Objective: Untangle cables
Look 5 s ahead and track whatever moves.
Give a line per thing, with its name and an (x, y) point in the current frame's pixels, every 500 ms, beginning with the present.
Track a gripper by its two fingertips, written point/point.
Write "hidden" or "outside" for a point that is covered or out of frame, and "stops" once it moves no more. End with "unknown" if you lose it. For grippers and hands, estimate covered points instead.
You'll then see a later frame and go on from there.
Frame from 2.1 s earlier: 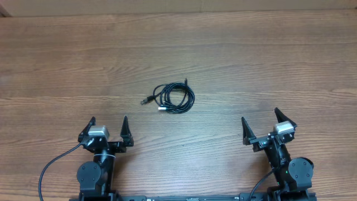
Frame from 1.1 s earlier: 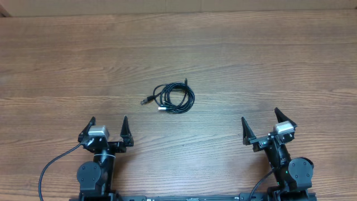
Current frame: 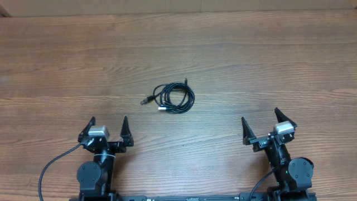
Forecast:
black cable bundle: (174, 97) (174, 97) (174, 97) (174, 97) (174, 97) (174, 97) (174, 97) (174, 97) (174, 97) (176, 98) (181, 102)
robot's left gripper: (96, 119)/(125, 118) (97, 119)/(126, 118) (97, 122)/(126, 121) (95, 121)/(125, 119) (101, 103)/(131, 102) (106, 88)/(134, 87) (123, 80)/(153, 83) (137, 77)/(164, 78) (157, 84)/(177, 88) (160, 93)/(176, 96) (171, 96)/(180, 99)
robot's right gripper: (245, 118)/(274, 109) (245, 118)/(274, 109) (245, 118)/(274, 110) (247, 122)/(275, 116) (252, 122)/(280, 119) (251, 109)/(280, 112) (251, 103)/(280, 107) stops

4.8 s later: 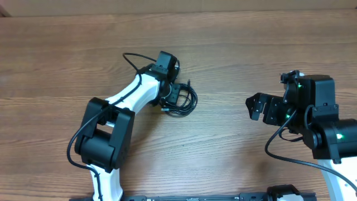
black cable bundle: (178, 99) (187, 106) (186, 103) (196, 98) (208, 104) (199, 102) (201, 103) (212, 103) (218, 102) stops
robot's left gripper: (165, 94)/(176, 97) (177, 99)/(180, 100) (180, 94)/(180, 94) (188, 90)/(188, 90) (199, 95)/(199, 95) (201, 95)/(202, 95) (203, 95)/(203, 95) (213, 94)/(213, 94) (218, 94)/(218, 94) stops
robot's right gripper: (249, 103)/(278, 107) (249, 103)/(278, 107) (249, 103)/(278, 107) (241, 100)/(268, 104) (227, 102)/(246, 108) (231, 109)/(246, 113) (231, 114)/(248, 118) (233, 112)/(245, 116) (233, 112)/(243, 114) (232, 110)/(238, 112) (230, 105)/(233, 106)

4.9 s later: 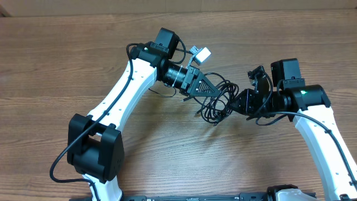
black cable bundle: (216, 100) (218, 98) (216, 102) (192, 103) (168, 104) (167, 104) (167, 104) (172, 105) (179, 107) (192, 115) (192, 115)
robot's left gripper: (219, 93)/(219, 93) (220, 91)/(220, 91) (216, 95)/(216, 95) (186, 95)/(187, 95) (164, 91)/(166, 92) (145, 89)/(165, 91) (150, 82)/(166, 85) (155, 89)/(165, 92) (173, 97)/(173, 97) (188, 106)/(189, 106) (181, 104)/(189, 107)
robot's right gripper: (230, 107)/(233, 107) (230, 105)/(233, 105) (232, 107)/(232, 108) (240, 122)/(240, 122) (245, 121)/(247, 121) (239, 118)/(248, 120) (239, 118)/(248, 120) (239, 118)/(248, 120) (236, 113)/(249, 116) (227, 117)/(239, 120) (208, 124)/(220, 125)

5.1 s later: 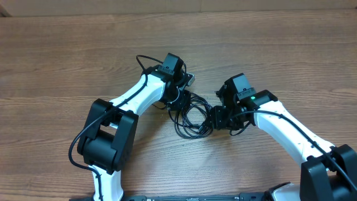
black cable bundle: (192, 115) (192, 116) (192, 116) (196, 120) (197, 120) (200, 120) (203, 121) (208, 122) (205, 122) stops
robot's left gripper: (181, 104)/(189, 107) (183, 104)/(192, 108) (188, 107)/(189, 108) (191, 106)/(191, 106) (197, 108)/(198, 108) (203, 109)/(203, 109) (189, 111)/(189, 111) (176, 112)/(176, 112) (165, 109)/(165, 109) (166, 109)/(166, 109) (174, 106)/(174, 106)
robot's right gripper: (207, 124)/(218, 125) (207, 122)/(218, 123) (207, 123)/(219, 124) (208, 122)/(220, 123) (210, 119)/(221, 119) (216, 125)/(218, 125) (230, 134)/(230, 134) (259, 141)/(260, 141) (258, 135)/(267, 141) (231, 125)/(245, 128) (224, 110)/(241, 111)

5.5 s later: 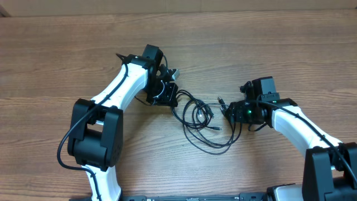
black cable bundle: (204, 121) (205, 122) (204, 123) (203, 123) (205, 123) (204, 122) (203, 121) (203, 120) (204, 119) (215, 119) (206, 118)
robot's left gripper: (177, 105)/(177, 105) (176, 105)/(181, 105) (178, 107)/(192, 107) (185, 118)/(197, 122) (172, 124)/(186, 125) (172, 123)/(186, 121) (170, 123)/(186, 120) (170, 123)/(186, 120) (170, 123)/(186, 121) (170, 123)/(186, 120) (175, 119)/(189, 116)
robot's right gripper: (227, 114)/(242, 115) (233, 120)/(241, 121) (233, 127)/(234, 127) (233, 132)/(234, 132) (227, 103)/(238, 104) (220, 112)/(232, 110) (224, 116)/(224, 116) (219, 99)/(219, 99) (223, 100)/(223, 100) (260, 115)/(260, 115) (259, 116)/(259, 116)

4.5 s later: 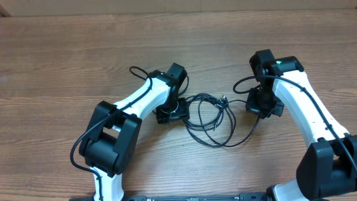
black cable bundle: (215, 119) (206, 118) (196, 118) (197, 120) (208, 125) (207, 125) (207, 124) (206, 123) (208, 121) (212, 122) (206, 115)
robot's left gripper: (170, 123)/(186, 120) (175, 119)/(189, 116) (167, 120)/(168, 120) (163, 114)/(163, 114) (177, 116)/(177, 116) (178, 116)/(178, 116) (178, 117)/(178, 117) (179, 117)/(179, 117) (179, 117)/(179, 117) (176, 103)/(176, 103) (166, 92)/(166, 92)
robot's right gripper: (260, 115)/(260, 115) (259, 116)/(259, 116) (264, 115)/(267, 115) (247, 103)/(253, 104) (218, 103)/(228, 107) (218, 112)/(224, 114) (218, 107)/(220, 108) (220, 107)/(220, 107) (252, 89)/(252, 89) (268, 106)/(282, 115) (255, 108)/(274, 117)

